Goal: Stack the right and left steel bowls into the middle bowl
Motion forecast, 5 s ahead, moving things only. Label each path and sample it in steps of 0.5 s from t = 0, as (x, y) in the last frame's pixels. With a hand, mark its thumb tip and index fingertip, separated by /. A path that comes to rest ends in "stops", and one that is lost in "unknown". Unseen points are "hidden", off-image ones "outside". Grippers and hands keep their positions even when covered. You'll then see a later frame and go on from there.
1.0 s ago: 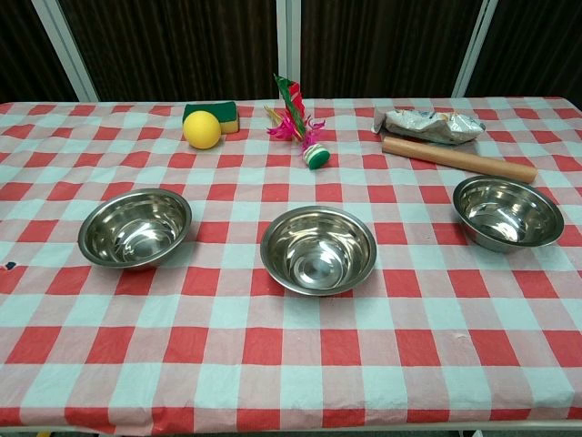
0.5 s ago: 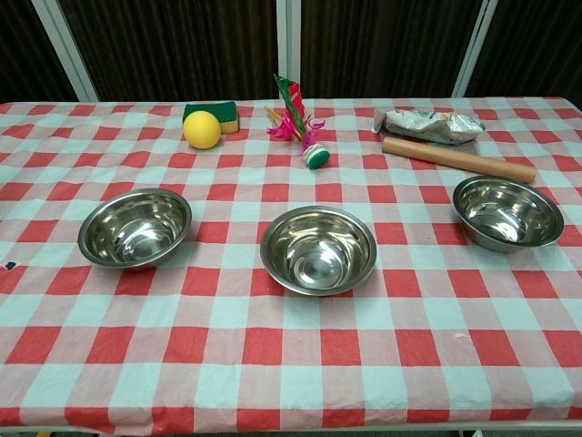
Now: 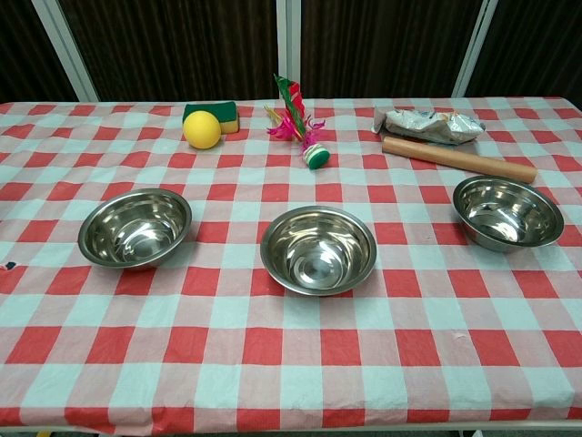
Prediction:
steel bowl: (507, 214) (507, 214) (509, 214) (506, 211) (501, 205) (487, 193) (424, 185) (338, 203) (318, 231) (320, 244) (320, 244)
right robot hand: outside (539, 261)/(522, 208) (519, 258)/(513, 224) (500, 247)/(503, 229) (493, 244)/(503, 232) (481, 239)/(496, 231) (423, 237)/(436, 228) (349, 247)/(358, 233) (367, 241)/(364, 211) (433, 220)/(416, 170) outside

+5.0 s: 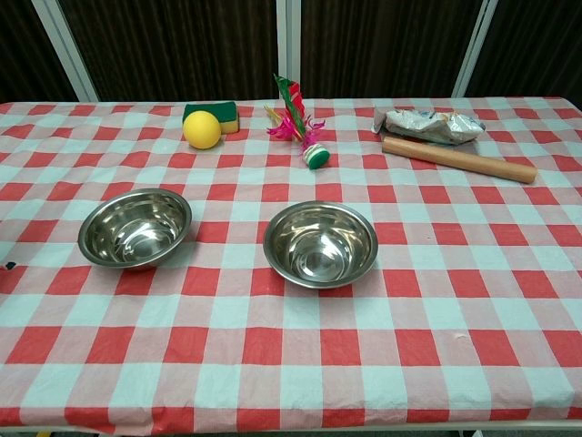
steel bowl: (135, 229) (135, 229) (135, 229) (135, 229) (136, 228) (139, 225) (138, 213) (193, 175) (301, 207) (317, 201) (323, 215)
left robot hand: outside (45, 294)/(119, 209) (77, 276)/(127, 229) (87, 281)/(124, 246) (102, 274)/(120, 253) (114, 263)/(112, 254) (118, 258)/(112, 248) (172, 228)/(166, 217) (259, 264)/(261, 251) (278, 258)/(281, 244) (289, 263)/(296, 245)

